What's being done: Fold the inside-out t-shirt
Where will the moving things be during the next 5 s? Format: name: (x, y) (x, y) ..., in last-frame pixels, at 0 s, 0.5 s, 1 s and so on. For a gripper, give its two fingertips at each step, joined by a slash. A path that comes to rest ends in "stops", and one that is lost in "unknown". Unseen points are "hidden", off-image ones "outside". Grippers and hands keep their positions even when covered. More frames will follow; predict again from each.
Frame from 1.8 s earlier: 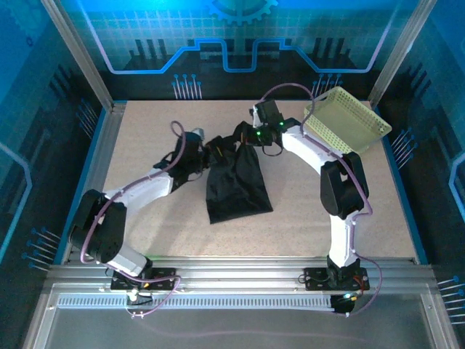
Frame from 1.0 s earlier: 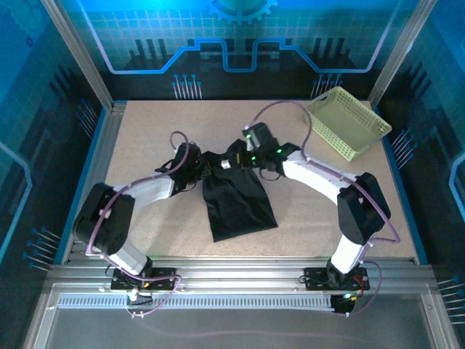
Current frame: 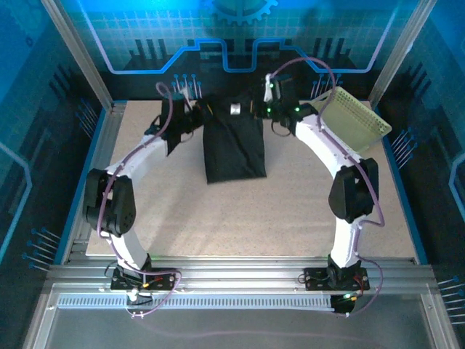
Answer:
black t-shirt: (233, 137) (235, 135) (238, 166) (240, 195) (237, 193) (235, 191) (234, 189) (234, 188) (235, 188) (234, 188) (231, 189)
robot's left gripper: (208, 112)/(209, 111) (213, 122)/(213, 122) (224, 183)/(224, 183) (212, 196)/(213, 196) (207, 188)/(208, 188) (207, 186)/(208, 186) (200, 186)/(206, 184) (189, 186)/(202, 181) (201, 207)/(213, 204) (210, 204)/(214, 203) (206, 205)/(206, 205)
robot's right gripper: (254, 107)/(255, 107) (257, 115)/(258, 115) (274, 174)/(275, 173) (266, 182)/(267, 182) (257, 168)/(259, 168) (255, 169)/(256, 168) (253, 168)/(256, 168) (264, 165)/(280, 164) (262, 195)/(273, 193) (257, 196)/(262, 195) (261, 196)/(263, 196)

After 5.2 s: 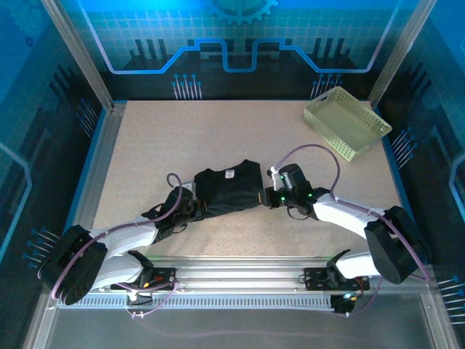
robot's left gripper: (203, 206)/(203, 206) (198, 203)/(198, 203) (195, 201)/(195, 201) (196, 202)/(196, 202) (198, 202)/(200, 202) (198, 203)/(200, 202) (195, 203)/(201, 202) (197, 181)/(208, 178) (205, 196)/(215, 192) (202, 187)/(215, 184) (205, 195)/(218, 191)
robot's right gripper: (261, 195)/(266, 194) (249, 208)/(258, 204) (250, 205)/(250, 204) (253, 199)/(259, 196) (249, 212)/(259, 206) (255, 203)/(256, 202) (259, 212)/(270, 207) (244, 179)/(258, 176) (248, 204)/(260, 203) (249, 190)/(264, 188) (246, 190)/(260, 189)

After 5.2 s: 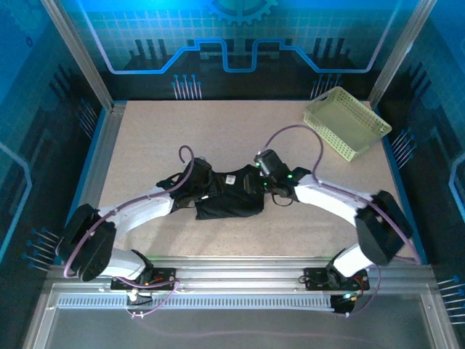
black t-shirt: (230, 193) (228, 193) (221, 190) (205, 181) (201, 178) (197, 175) (186, 164) (169, 147) (160, 140) (154, 137) (148, 134)
robot's left gripper: (206, 187)/(220, 183) (222, 197)/(243, 198) (223, 197)/(246, 199) (194, 184)/(218, 186) (179, 167)/(203, 169) (191, 180)/(216, 179) (179, 178)/(203, 177) (160, 160)/(183, 159) (140, 143)/(163, 145) (136, 143)/(160, 145) (134, 165)/(161, 161)
robot's right gripper: (250, 182)/(266, 181) (286, 185)/(307, 187) (286, 189)/(307, 190) (287, 188)/(308, 190) (291, 186)/(312, 188) (290, 187)/(311, 189) (293, 186)/(314, 189) (297, 188)/(319, 191) (297, 189)/(319, 192) (296, 183)/(319, 185) (299, 159)/(327, 159)

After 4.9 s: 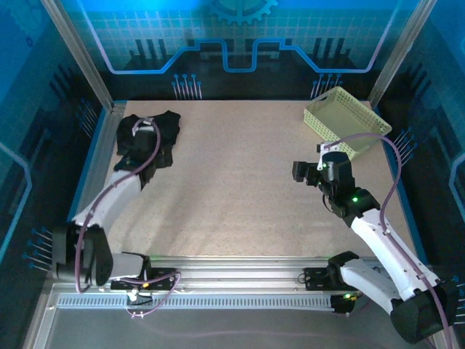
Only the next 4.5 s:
robot's left gripper: (136, 155)/(163, 152) (141, 170)/(168, 168) (154, 170)/(177, 171) (151, 161)/(175, 161) (149, 163)/(173, 162) stops

